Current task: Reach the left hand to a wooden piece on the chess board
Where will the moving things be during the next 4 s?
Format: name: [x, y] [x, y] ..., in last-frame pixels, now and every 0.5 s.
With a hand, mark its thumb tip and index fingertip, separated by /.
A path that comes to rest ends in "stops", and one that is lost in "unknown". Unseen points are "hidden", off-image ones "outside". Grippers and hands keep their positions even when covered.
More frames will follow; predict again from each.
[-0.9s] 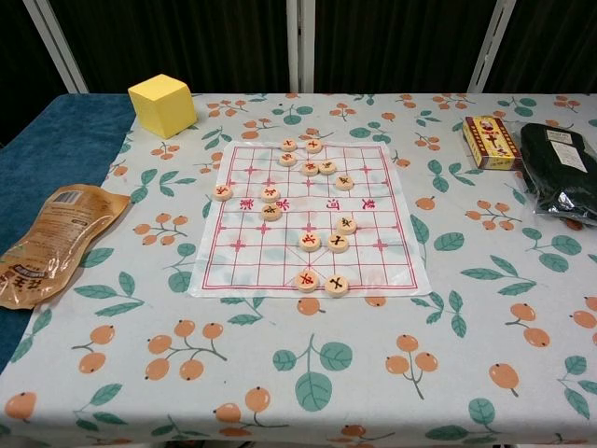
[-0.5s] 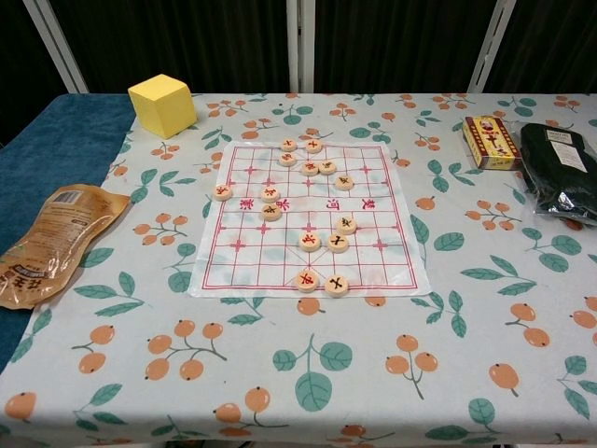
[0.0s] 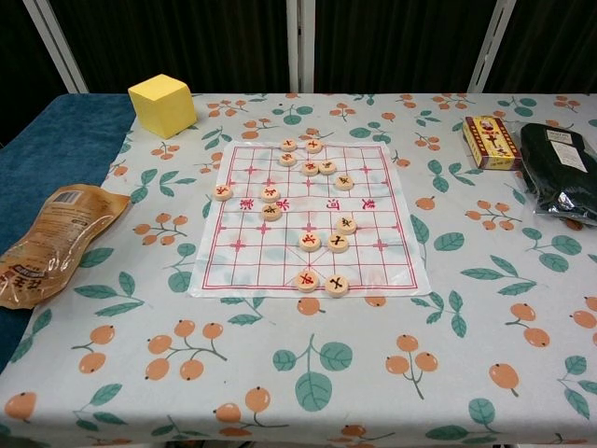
round wooden chess piece with black character: [271, 212] [271, 212] [271, 212] [271, 212] [271, 212] [271, 212] [270, 213] [268, 186] [269, 190]
robot hand: outside [209, 196]/[251, 133] [227, 211]/[264, 161] [247, 226]/[275, 192] [265, 223]/[290, 196] [261, 222]/[281, 203] [263, 221]/[277, 204] [261, 194]/[273, 177] [263, 199]/[281, 180]

